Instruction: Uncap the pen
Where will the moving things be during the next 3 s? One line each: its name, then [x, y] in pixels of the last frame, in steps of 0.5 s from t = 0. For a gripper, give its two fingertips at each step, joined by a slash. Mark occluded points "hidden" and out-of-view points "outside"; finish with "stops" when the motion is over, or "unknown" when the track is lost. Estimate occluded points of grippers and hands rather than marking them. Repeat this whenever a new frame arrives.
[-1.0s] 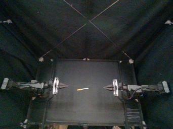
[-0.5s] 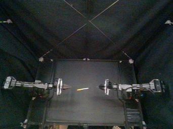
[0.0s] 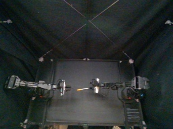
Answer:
robot's left gripper: [73, 87]/[72, 91] [73, 87]/[72, 92] [72, 87]/[72, 92] [75, 85]/[75, 91] [78, 86]/[78, 91] [80, 87]/[80, 92] [80, 88]/[80, 90]
robot's right gripper: [91, 90]/[92, 85] [87, 92]/[88, 87] [88, 91]/[88, 88] [88, 90]/[88, 88] [88, 91]/[88, 89] stops

